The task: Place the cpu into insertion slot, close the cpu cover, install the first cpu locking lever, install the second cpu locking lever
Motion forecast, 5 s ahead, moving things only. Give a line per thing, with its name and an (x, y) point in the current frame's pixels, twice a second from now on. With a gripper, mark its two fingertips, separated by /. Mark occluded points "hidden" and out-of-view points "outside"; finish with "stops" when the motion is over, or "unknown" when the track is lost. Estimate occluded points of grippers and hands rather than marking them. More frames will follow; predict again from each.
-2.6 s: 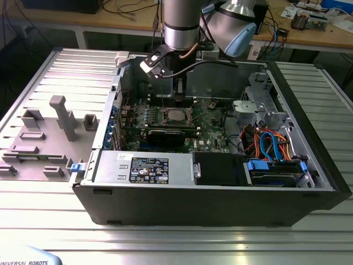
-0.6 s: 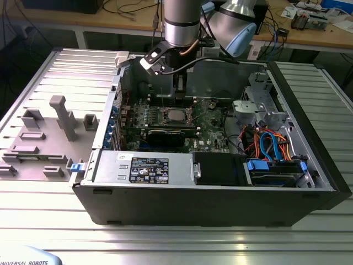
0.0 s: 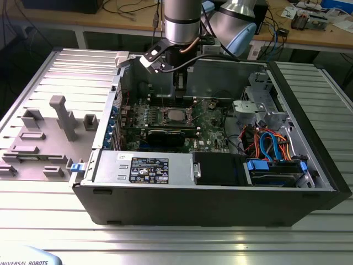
gripper: (179, 102)/(179, 102) (179, 102)/(179, 102) (179, 102)/(179, 102) (179, 101)/(179, 101) (179, 99)/(179, 99) (179, 98)/(179, 98) (180, 98)/(180, 98) (181, 98)/(181, 98) (186, 98)/(186, 98) (189, 98)/(189, 98) (191, 98)/(191, 98)

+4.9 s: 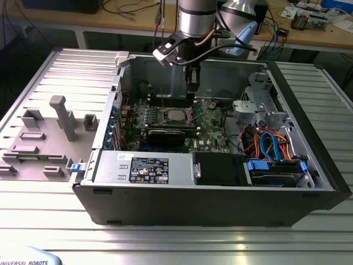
gripper: (190, 98)/(190, 98) (195, 99)/(195, 99) (199, 99)/(199, 99) (200, 100)/(200, 99) (200, 100)/(200, 99) (200, 100)/(200, 99) (202, 100)/(202, 100) (204, 100)/(204, 100) (205, 100)/(205, 100) (205, 100)/(205, 100) (208, 101)/(208, 101)

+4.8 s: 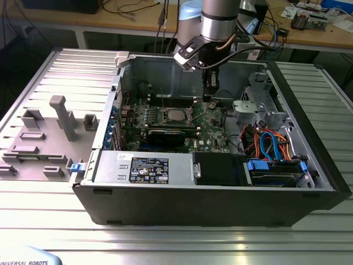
gripper: (206, 101)/(206, 101) (210, 102)/(210, 102) (213, 104)/(213, 104) (214, 107)/(214, 107) (211, 107)/(211, 107) (208, 107)/(208, 107) (206, 107)/(206, 107) (205, 107)/(205, 107) stops

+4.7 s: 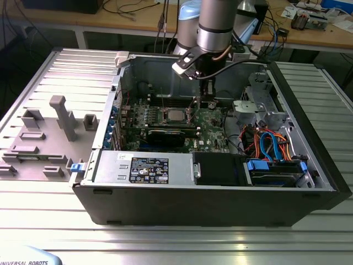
metal CPU socket cover: (194, 108) (193, 108) (192, 108) (192, 108) (191, 108) (191, 108) (191, 108) (190, 107) (189, 107) (180, 113) (176, 115)
gripper: (204, 107)/(204, 107) (203, 107)/(203, 107) (202, 107)/(202, 107) (200, 107)/(200, 107) (199, 107)/(199, 107) (199, 107)/(199, 107) (198, 107)/(198, 106) (197, 107)/(197, 106) (196, 107)/(196, 106) stops

